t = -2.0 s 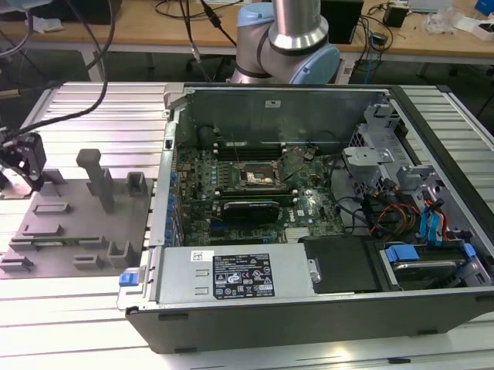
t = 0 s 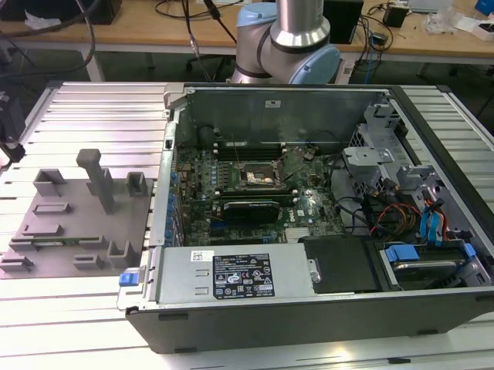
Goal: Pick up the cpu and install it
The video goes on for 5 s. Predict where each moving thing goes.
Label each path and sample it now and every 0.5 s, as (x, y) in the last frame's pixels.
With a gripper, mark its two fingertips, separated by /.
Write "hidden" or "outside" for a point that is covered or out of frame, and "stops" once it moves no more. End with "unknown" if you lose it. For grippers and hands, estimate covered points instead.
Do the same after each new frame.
gripper: (18, 160)/outside (13, 153)/outside (8, 146)/outside (4, 140)/outside outside outside outside outside outside outside outside

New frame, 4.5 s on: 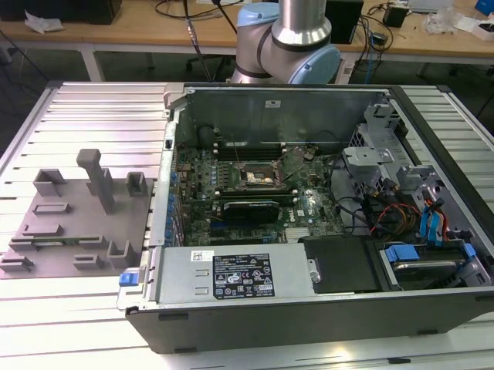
square silver CPU chip: hidden hidden hidden hidden hidden hidden (1, 99) (2, 99) (7, 99) (15, 99) (23, 99)
gripper: outside outside outside (0, 102)/outside (7, 102)/outside (12, 102)/outside (19, 103)/outside (25, 103)/outside (34, 103)/outside (44, 103)/(5, 103) (53, 103)/(14, 103)

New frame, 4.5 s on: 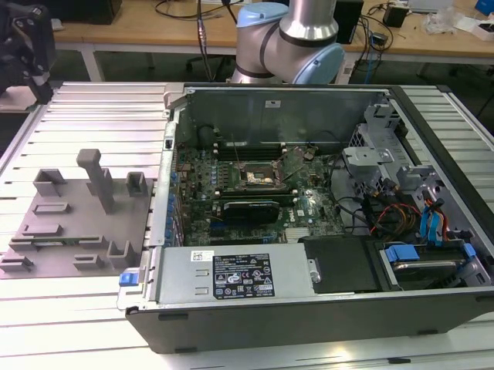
square silver CPU chip: (15, 99) (23, 99) (31, 99) (40, 99) (49, 99) (58, 99) (67, 99) (74, 99) (81, 99) (87, 99) (94, 99)
gripper: (44, 103)/(5, 103) (53, 103)/(14, 103) (60, 103)/(22, 103) (68, 103)/(30, 103) (75, 103)/(37, 103) (84, 103)/(46, 103) (92, 103)/(54, 103) (98, 103)/(61, 103) (106, 103)/(69, 103) (112, 103)/(74, 103) (117, 103)/(80, 103)

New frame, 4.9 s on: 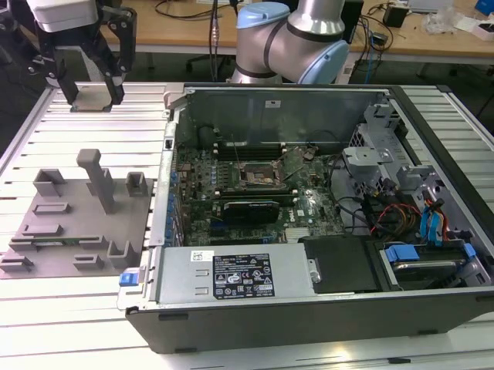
square silver CPU chip: (93, 99) (99, 99) (106, 99) (115, 99) (123, 99) (138, 98) (153, 98) (165, 98) (177, 98) (190, 98) (204, 98)
gripper: (115, 103)/(78, 103) (123, 103)/(85, 103) (129, 103)/(92, 103) (137, 103)/(100, 104) (146, 103)/(109, 104) (159, 103)/(122, 104) (174, 103)/(138, 104) (185, 103)/(149, 104) (196, 103)/(160, 104) (207, 103)/(172, 104) (221, 103)/(186, 104)

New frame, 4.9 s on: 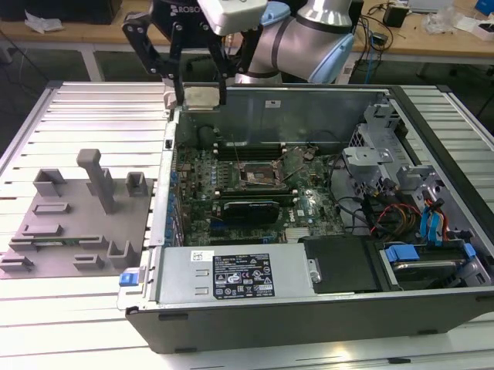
square silver CPU chip: (201, 98) (214, 98) (227, 98) (239, 99) (249, 100) (250, 105) (250, 110) (251, 116) (251, 120) (251, 125) (251, 129)
gripper: (219, 103)/(183, 104) (230, 103)/(195, 104) (242, 103)/(206, 104) (258, 103)/(222, 104) (266, 103)/(231, 104) (266, 106)/(232, 107) (266, 110)/(232, 110) (266, 116)/(233, 117) (267, 124)/(234, 125) (267, 129)/(234, 129) (267, 133)/(235, 134)

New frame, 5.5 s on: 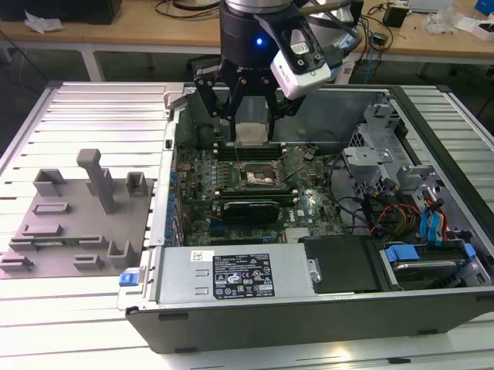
square silver CPU chip: (251, 134) (251, 140) (251, 144) (252, 146) (253, 145) (255, 145) (258, 145) stops
gripper: (266, 137)/(235, 138) (266, 143)/(235, 144) (265, 147)/(235, 148) (266, 148)/(236, 149) (267, 148)/(238, 148) (268, 147)/(240, 148) (271, 148)/(243, 148) stops

